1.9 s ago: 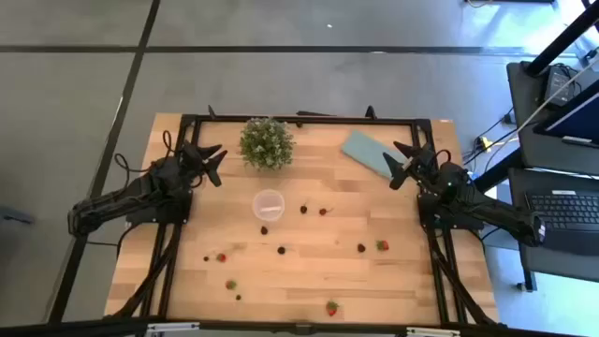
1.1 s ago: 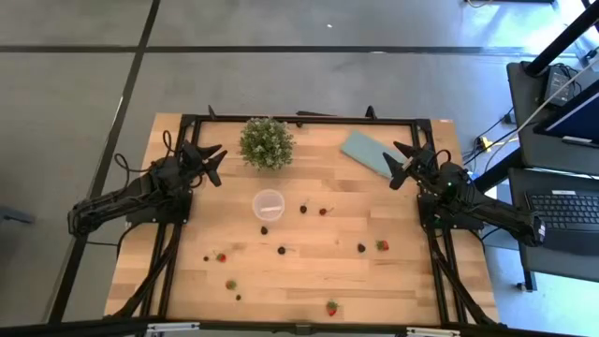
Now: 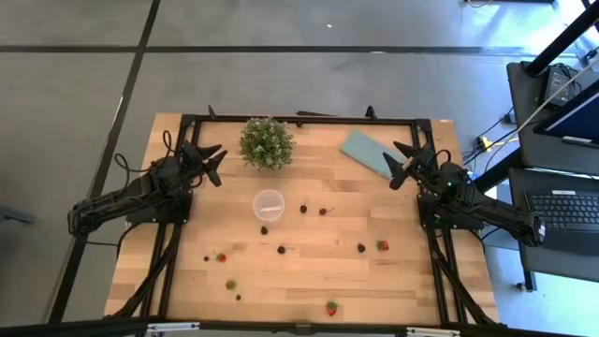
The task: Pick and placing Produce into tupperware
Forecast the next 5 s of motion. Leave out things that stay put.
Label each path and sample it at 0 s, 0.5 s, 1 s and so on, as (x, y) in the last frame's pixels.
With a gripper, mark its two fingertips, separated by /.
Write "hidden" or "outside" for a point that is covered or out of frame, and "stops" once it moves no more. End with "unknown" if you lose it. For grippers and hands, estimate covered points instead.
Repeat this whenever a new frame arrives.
robot's left gripper: (222, 147)/(227, 152) (222, 147)/(227, 152) (222, 147)/(227, 151) (219, 144)/(221, 150) (220, 146)/(221, 154) (226, 170)/(225, 176) (241, 198)/(241, 202) (244, 212)/(244, 224) (232, 213)/(233, 228) (217, 231)/(218, 245) (216, 242)/(217, 254)

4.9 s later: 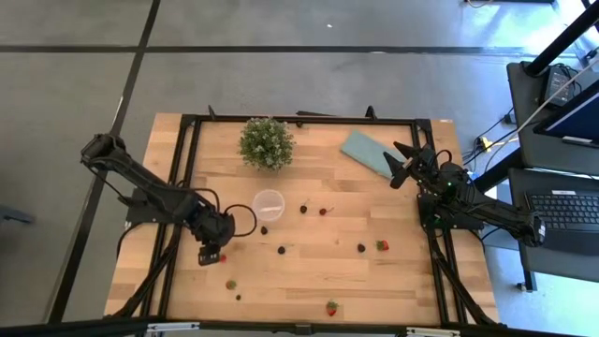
red strawberry: (221, 257) (221, 257) (221, 257) (221, 257) (221, 257) (221, 257) (221, 257) (221, 257) hidden (264, 219) (264, 210)
robot's left gripper: (215, 239)/(216, 252) (216, 244)/(217, 255) (214, 247)/(216, 257) (215, 248)/(217, 258) (215, 249)/(216, 257) (214, 251)/(216, 259) (216, 252)/(218, 260) (216, 255)/(216, 258) (218, 261)/(218, 261) (255, 231)/(255, 231) (265, 204)/(265, 204)

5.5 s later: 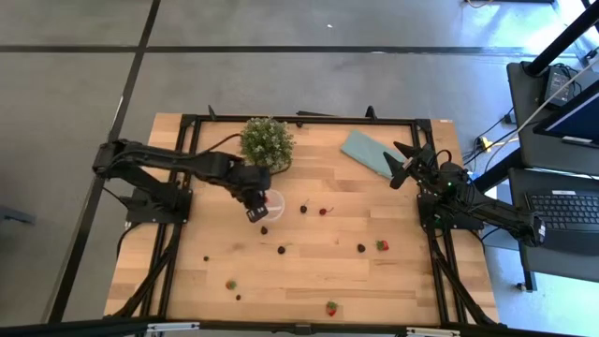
red strawberry: (265, 199) hidden hidden hidden (266, 213) stops
robot's left gripper: (260, 202)/(260, 202) (264, 208)/(264, 208) (265, 205)/(266, 207) (262, 197)/(267, 208) (252, 194)/(260, 207) (249, 216)/(257, 226) (252, 230)/(259, 240) (255, 229)/(261, 241) (259, 225)/(267, 237) (260, 224)/(268, 235) (262, 221)/(269, 231)

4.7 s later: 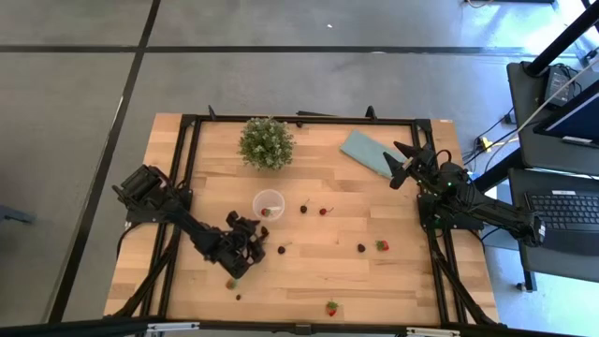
blackberry: (264, 230) (264, 230) (267, 222) (269, 214) (271, 206) (270, 203) hidden hidden hidden hidden hidden
robot's left gripper: (261, 221)/(269, 232) (262, 222)/(268, 230) (264, 225)/(268, 229) (265, 243)/(267, 248) (272, 199)/(275, 203) (268, 198)/(271, 202) (264, 200)/(268, 205) (268, 204)/(272, 211) (274, 201)/(278, 208) (302, 201)/(304, 210) (289, 228)/(292, 237)

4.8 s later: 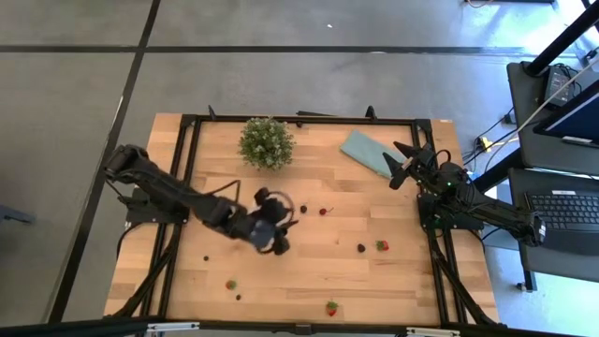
dark cherry: hidden (282, 250) (282, 250) (282, 250) (282, 250) (282, 250) (281, 250) (281, 249) (281, 248) (285, 247) (280, 231)
robot's left gripper: (293, 211)/(297, 221) (277, 236)/(280, 244) (278, 235)/(281, 244) (278, 231)/(283, 246) (280, 235)/(284, 250) (284, 243)/(287, 256) (282, 242)/(286, 254) (282, 242)/(286, 252) (283, 242)/(286, 249) (285, 242)/(288, 248) (286, 227)/(289, 233)

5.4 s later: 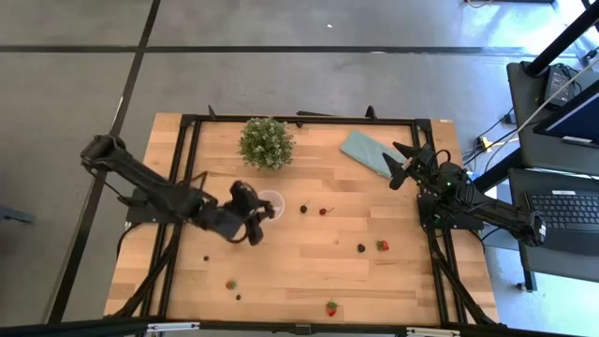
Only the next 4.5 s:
robot's left gripper: (270, 203)/(273, 209) (264, 202)/(267, 206) (267, 206)/(270, 211) (266, 206)/(270, 213) (278, 194)/(281, 202) (278, 176)/(281, 190) (278, 179)/(281, 197) (280, 187)/(282, 206) (274, 218)/(267, 239) (248, 239)/(236, 257)

